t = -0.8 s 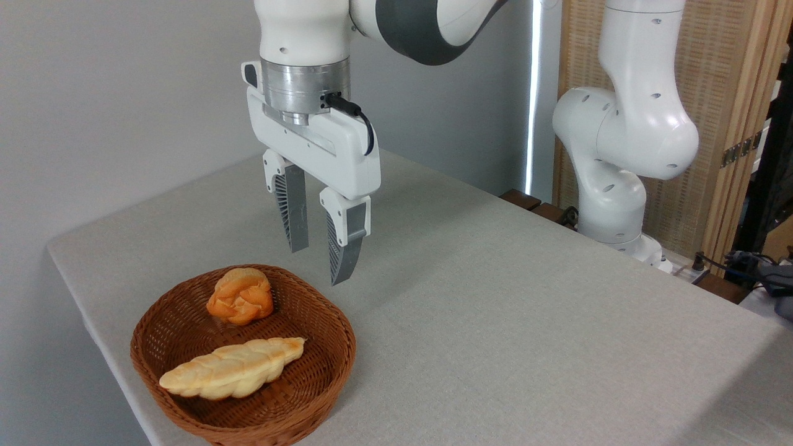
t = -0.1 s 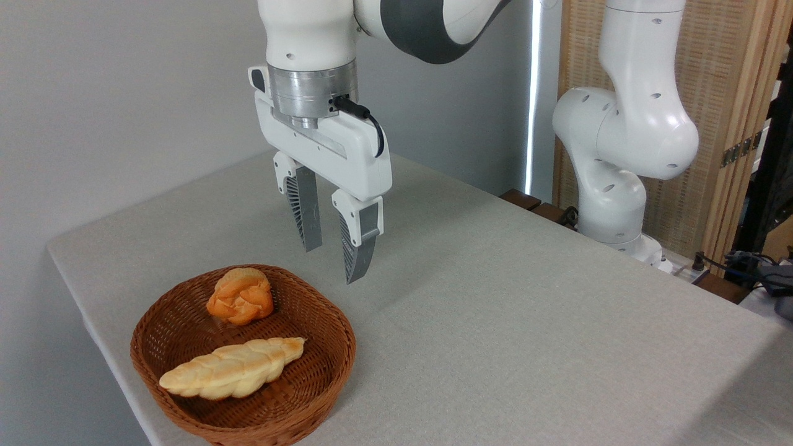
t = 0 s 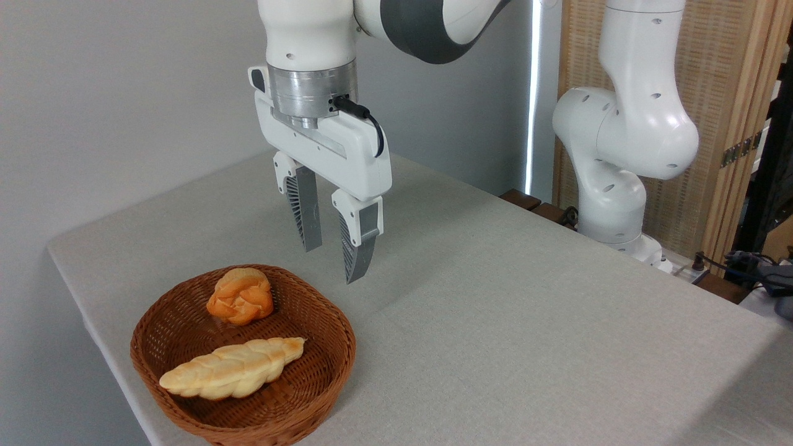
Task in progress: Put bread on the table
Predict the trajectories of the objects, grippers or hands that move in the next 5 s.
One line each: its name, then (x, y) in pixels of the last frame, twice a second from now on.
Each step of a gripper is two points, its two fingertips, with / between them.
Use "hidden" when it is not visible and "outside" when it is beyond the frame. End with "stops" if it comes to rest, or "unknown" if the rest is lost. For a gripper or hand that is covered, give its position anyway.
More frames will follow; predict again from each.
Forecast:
robot gripper: (312, 249)/(352, 281) (312, 249)/(352, 281) (295, 256)/(333, 289) (278, 262)/(314, 297) (251, 279)/(286, 316) (208, 312)/(244, 351) (202, 337)/(232, 377) (208, 349)/(232, 388) (212, 353)/(233, 393) (216, 358)/(235, 396) (218, 364)/(233, 396)

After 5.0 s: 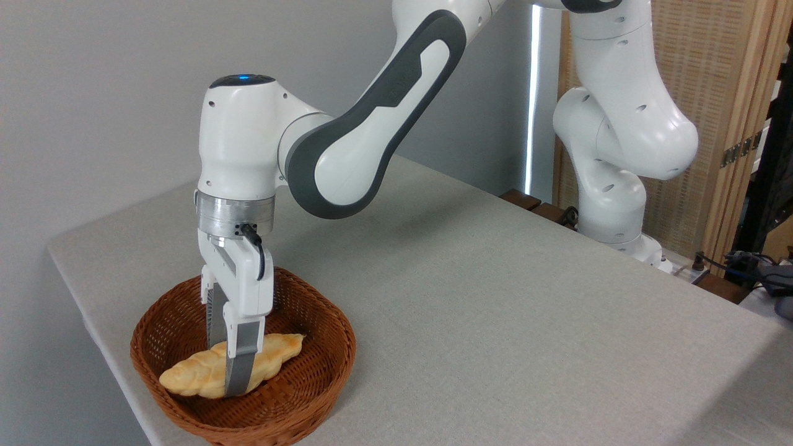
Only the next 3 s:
long pale braided bread: (230, 365) (229, 365) (218, 331) (295, 269) (367, 225) (370, 260) (375, 269)
robot gripper: (218, 364)/(233, 396) (214, 362)/(229, 394) (203, 325)/(217, 349) (275, 265)/(299, 289) (347, 225)/(373, 245) (351, 259)/(375, 279) (356, 269)/(380, 289)

